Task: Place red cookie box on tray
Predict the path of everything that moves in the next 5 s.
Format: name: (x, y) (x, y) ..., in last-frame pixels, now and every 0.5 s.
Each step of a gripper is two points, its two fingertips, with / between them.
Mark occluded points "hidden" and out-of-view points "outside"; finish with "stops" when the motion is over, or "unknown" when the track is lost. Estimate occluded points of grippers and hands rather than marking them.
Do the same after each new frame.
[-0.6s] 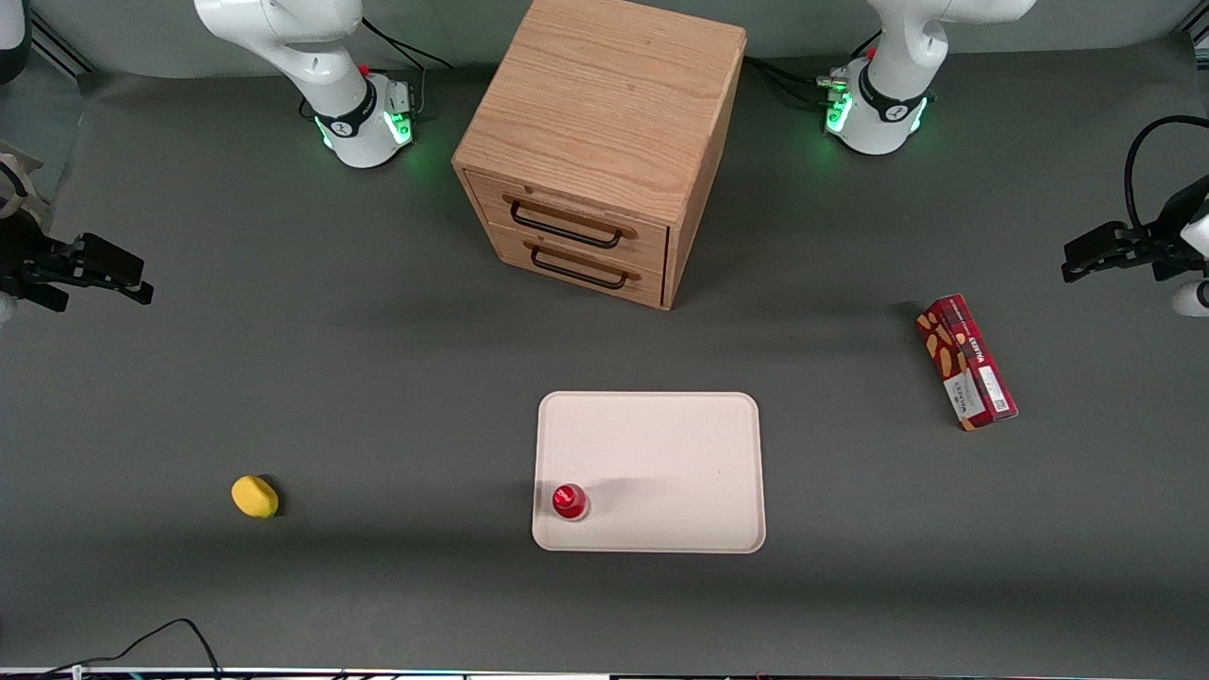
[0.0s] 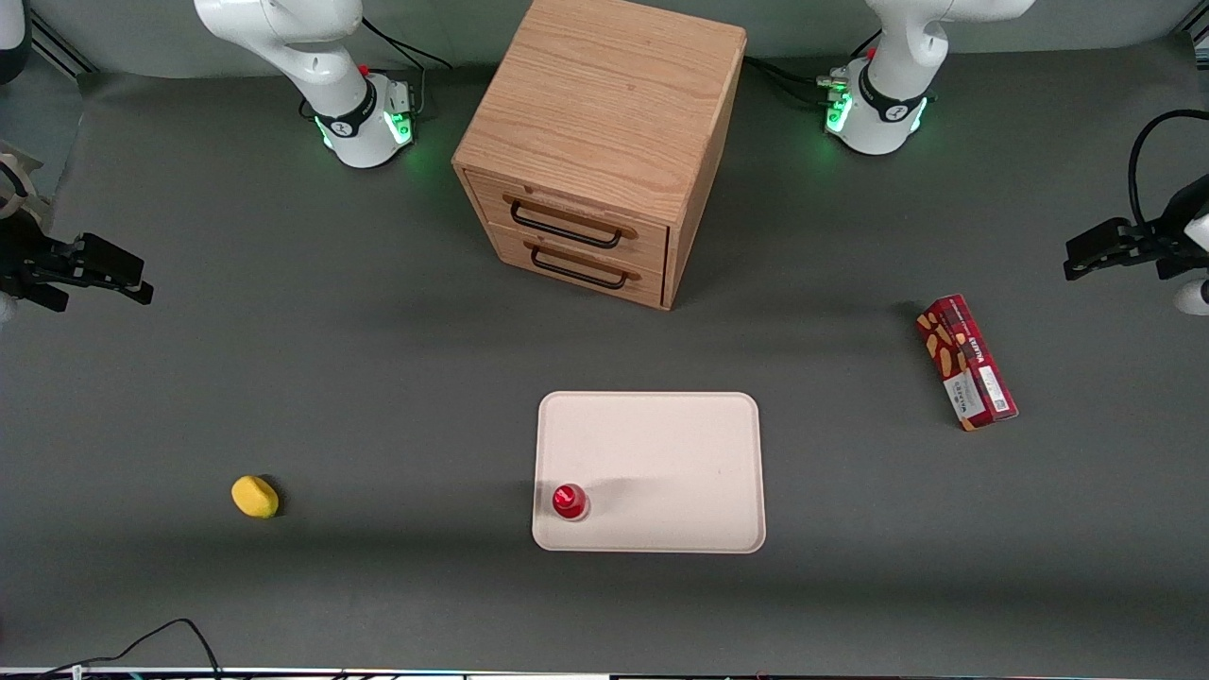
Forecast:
red cookie box: (967, 361) (967, 361) (967, 361) (967, 361) (967, 361) (967, 361) (966, 360) (962, 352) (994, 315) (930, 311) (790, 352)
gripper: (1070, 272)/(1155, 271) (1072, 254)/(1158, 253) (1034, 300)/(1109, 300) (994, 341)/(1054, 330) (965, 379)/(1018, 366) (954, 383)/(1003, 370) (962, 379)/(979, 374) (957, 370)/(974, 366) (1005, 334)/(1028, 331) (925, 327)/(949, 323) (785, 387)/(806, 380)

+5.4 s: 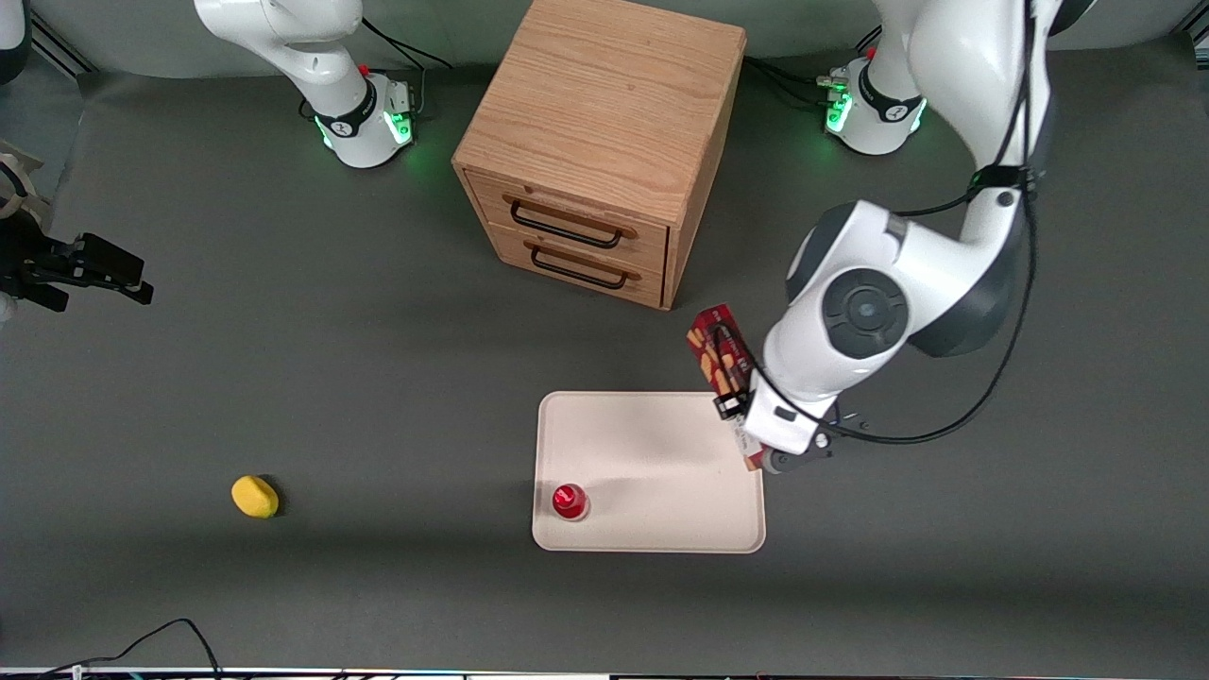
red cookie box: (733, 387) (703, 428) (711, 455) stops
gripper: (737, 411)/(756, 403) (707, 448)/(724, 441) (711, 476)/(727, 470) (717, 485)/(733, 479) (710, 486)/(742, 474) (703, 488)/(751, 470) (696, 480)/(742, 457) (682, 458)/(731, 432) (728, 406)/(792, 388) (858, 313)/(939, 303) (992, 230)/(1081, 230)

